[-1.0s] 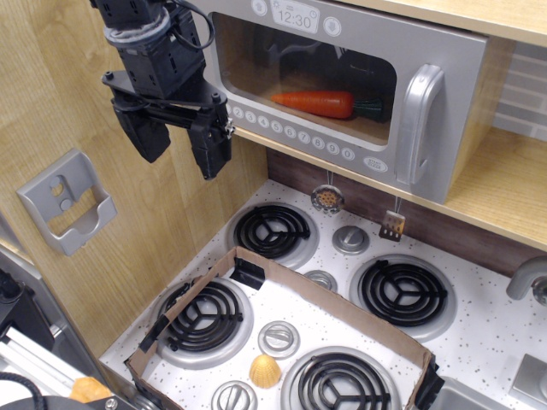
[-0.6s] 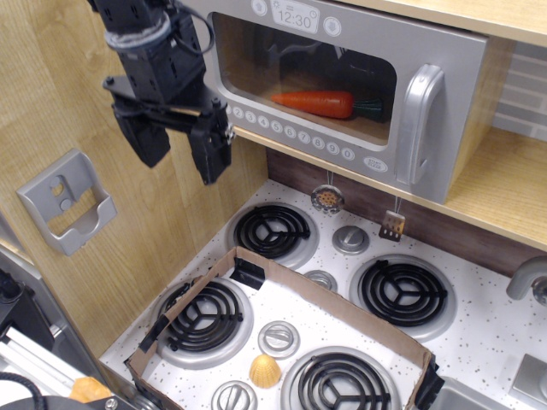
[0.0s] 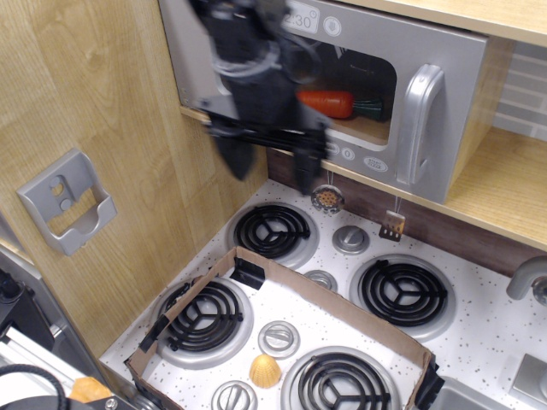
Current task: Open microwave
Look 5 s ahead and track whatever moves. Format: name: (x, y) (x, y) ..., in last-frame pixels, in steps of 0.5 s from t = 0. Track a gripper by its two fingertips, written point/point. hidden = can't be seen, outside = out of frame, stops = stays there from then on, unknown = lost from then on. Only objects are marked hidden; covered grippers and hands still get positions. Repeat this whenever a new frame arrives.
grey microwave door: (320, 91) (320, 91) (320, 91) (320, 91) (320, 91) (318, 93) (310, 102) (307, 104) stops
black robot gripper: (241, 179)/(306, 195) (302, 159)/(367, 174) (344, 158)/(410, 176) (356, 144)/(418, 162) (371, 139)/(422, 154) (383, 150)/(416, 160) (364, 167)/(397, 177) (314, 194)/(383, 207) (307, 259)/(395, 261) (405, 227)/(471, 238) (503, 195)/(545, 215)

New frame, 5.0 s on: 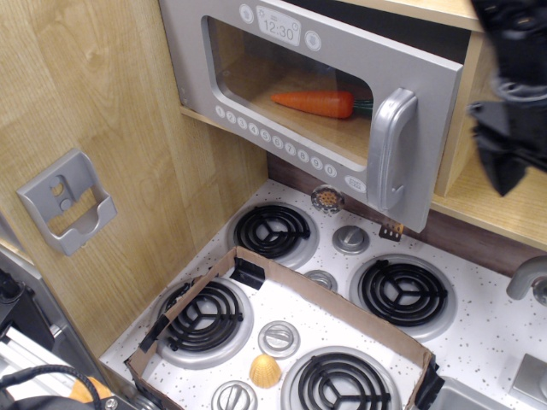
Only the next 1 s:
black robot gripper: (503, 195)/(545, 215) (523, 185)/(545, 220) (462, 175)/(504, 220)

